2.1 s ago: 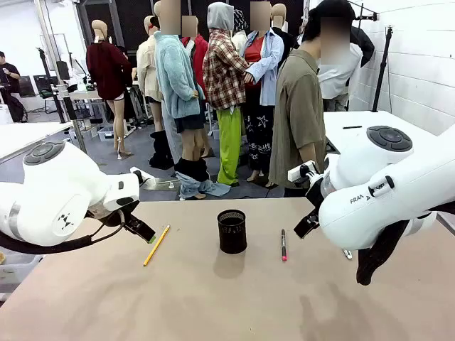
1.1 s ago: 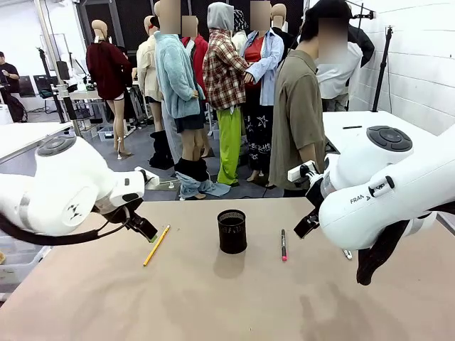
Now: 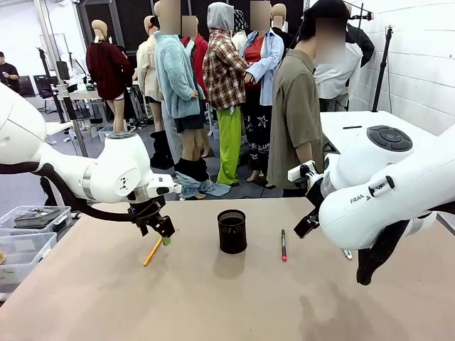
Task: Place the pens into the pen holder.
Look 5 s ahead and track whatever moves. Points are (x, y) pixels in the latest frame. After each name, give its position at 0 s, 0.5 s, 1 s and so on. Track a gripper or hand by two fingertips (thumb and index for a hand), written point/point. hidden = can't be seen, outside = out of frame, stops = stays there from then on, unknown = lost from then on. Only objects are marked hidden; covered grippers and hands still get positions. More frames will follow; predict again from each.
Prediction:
yellow pencil with eraser: (156, 245) (156, 245) (156, 245) (157, 245) (158, 245) (166, 224) (188, 197) (208, 181) (217, 177) (234, 176) (239, 186)
hand on the left: (316, 188)/(313, 195) (315, 188)/(312, 195) (315, 187)/(312, 195) (323, 169)/(323, 176) (344, 127)/(347, 131) (363, 143)/(368, 148) (360, 139)/(366, 143) (349, 130)/(355, 133) (333, 119)/(335, 122) (336, 121)/(339, 123) (354, 127)/(358, 129)
robot's left gripper: (167, 244)/(147, 234) (167, 248)/(146, 239) (164, 251)/(148, 244) (161, 248)/(155, 246) (159, 247)/(157, 246) (167, 227)/(166, 227) (188, 202)/(187, 202) (212, 181)/(211, 180) (219, 179)/(218, 178) (236, 180)/(235, 179) (241, 190)/(240, 189)

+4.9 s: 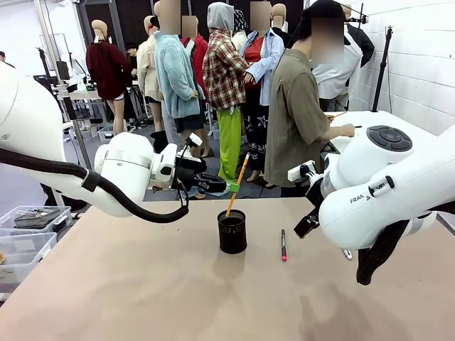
yellow pencil with eraser: (238, 185) (240, 192) (238, 205) (237, 211) (238, 221) stops
dark blue pen: (352, 127) (352, 127) (352, 127) (352, 127) (352, 127) (352, 127) (352, 127) (351, 127) (345, 114) (338, 117) (334, 118)
hand on the left: (352, 126)/(356, 129) (359, 129)/(364, 132) (352, 127)/(356, 130) (334, 118)/(338, 120) (333, 119)/(337, 121) (338, 116)/(341, 119) (352, 124)/(355, 126) (351, 127)/(356, 128) (343, 113)/(346, 115) (336, 117)/(340, 119) (334, 118)/(339, 122)
robot's left gripper: (240, 188)/(239, 187) (242, 196)/(241, 195) (239, 207)/(239, 206) (239, 213)/(239, 212) (237, 217)/(235, 212) (227, 207)/(223, 199) (168, 194)/(161, 186) (104, 198)/(94, 191) (100, 199)/(89, 193) stops
robot's right gripper: (322, 219)/(299, 235) (322, 219)/(299, 235) (322, 219)/(299, 235) (322, 219)/(299, 235) (322, 219)/(299, 235) (322, 219)/(299, 235) (322, 219)/(299, 235) (322, 219)/(299, 235) (322, 219)/(299, 235) (340, 219)/(315, 233) (354, 223)/(326, 232)

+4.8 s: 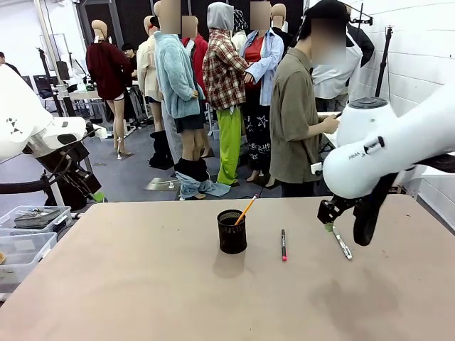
white and grey pen: (342, 242) (342, 242) (341, 243) (339, 243) (339, 243) (335, 239) (320, 225) (303, 217) (290, 211) (279, 198) (274, 198)
yellow pencil: (331, 120) hidden hidden hidden (266, 143) (258, 150) (238, 155) (229, 159) (230, 160) (229, 159) (224, 164)
dark blue pen: (334, 118) hidden hidden hidden (266, 141) (259, 148) (241, 153) (232, 158) (232, 159) (232, 158) (227, 164)
hand on the left: (336, 118)/(341, 121) (331, 119)/(336, 123) (308, 126)/(311, 130) (286, 132)/(286, 138) (266, 139)/(265, 145) (256, 145)/(254, 150) (237, 148)/(235, 155) (229, 153)/(228, 159) (230, 154)/(229, 160) (230, 153)/(228, 159) (227, 157)/(224, 164)
hand on the right: (329, 117)/(336, 117) (323, 117)/(330, 119) (316, 138)/(321, 141) (309, 158)/(312, 163) (305, 178)/(307, 185) (312, 192)/(315, 200) (306, 196)/(309, 204) (297, 198)/(300, 206) (297, 198)/(300, 205) (300, 196)/(303, 204) (303, 196)/(306, 204)
robot's right gripper: (356, 218)/(329, 229) (352, 228)/(324, 236) (355, 237)/(327, 243) (350, 242)/(329, 245) (339, 244)/(333, 245) (339, 245)/(336, 246) (323, 227)/(321, 228) (298, 218)/(298, 220) (289, 214)/(291, 217) (277, 200)/(278, 202) (270, 199)/(271, 202)

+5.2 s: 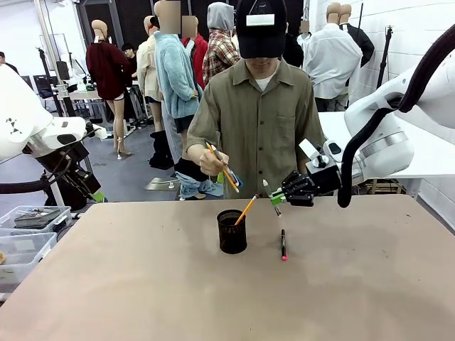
white and grey pen: (272, 198) (336, 185) (356, 187) (313, 166) (264, 151) (258, 154) (244, 165) (234, 178) (231, 188) (229, 197) (228, 203)
yellow pencil: (223, 168) (229, 204) (232, 227) (235, 227) stops
dark blue pen: (226, 168) (233, 202) (235, 227) stops
hand on the left: (227, 160)/(223, 167) (237, 201)/(232, 206) (238, 197)/(231, 207) (220, 174)/(215, 179) (214, 202)/(210, 210) (209, 203)/(206, 211) (213, 203)/(210, 211) (221, 203)/(217, 210) stops
hand on the right: (303, 196)/(306, 204) (303, 197)/(306, 205) (304, 197)/(307, 205) (302, 197)/(306, 205) (296, 198)/(299, 206) (293, 199)/(296, 207) (295, 199)/(299, 206) (300, 198)/(304, 206) stops
robot's right gripper: (271, 199)/(272, 202) (330, 188)/(331, 190) (354, 189)/(355, 192) (311, 165)/(311, 168) (257, 153)/(257, 156) (259, 154)/(258, 157) (240, 166)/(241, 168) (232, 179)/(232, 181) (228, 188)/(229, 190) (227, 198)/(228, 199) (225, 202)/(227, 203)

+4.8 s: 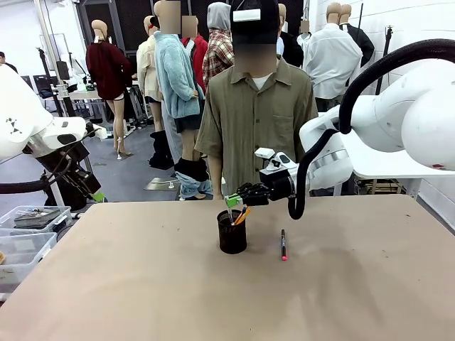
white and grey pen: (228, 201) (227, 207) (227, 218) (227, 229) stops
robot's right gripper: (226, 202)/(227, 203) (225, 201)/(226, 202) (224, 201)/(228, 204) (225, 198)/(230, 202) (240, 179)/(245, 186) (272, 173)/(275, 180) (288, 166)/(286, 171) (294, 181)/(287, 181) (293, 203)/(283, 202) (295, 220)/(284, 220) (293, 236)/(282, 236)

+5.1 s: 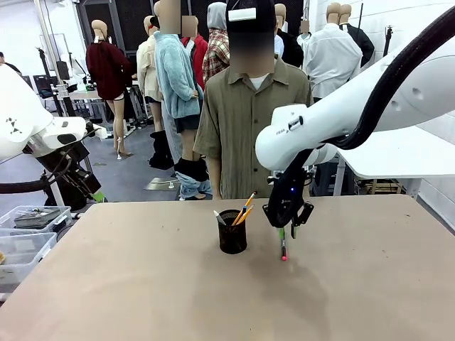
black pen with pink end: (284, 245) (284, 245) (284, 244) (285, 244) (286, 244) (287, 236) (287, 205) (273, 177) (249, 170) (222, 175) (221, 192)
robot's right gripper: (293, 237)/(282, 238) (293, 246)/(282, 247) (291, 244)/(280, 245) (291, 246)/(280, 246) (286, 246)/(283, 246) (287, 243)/(283, 243) (287, 211)/(284, 211) (277, 177)/(274, 178) (249, 158)/(247, 159) (224, 179)/(223, 180) (219, 202)/(218, 203)

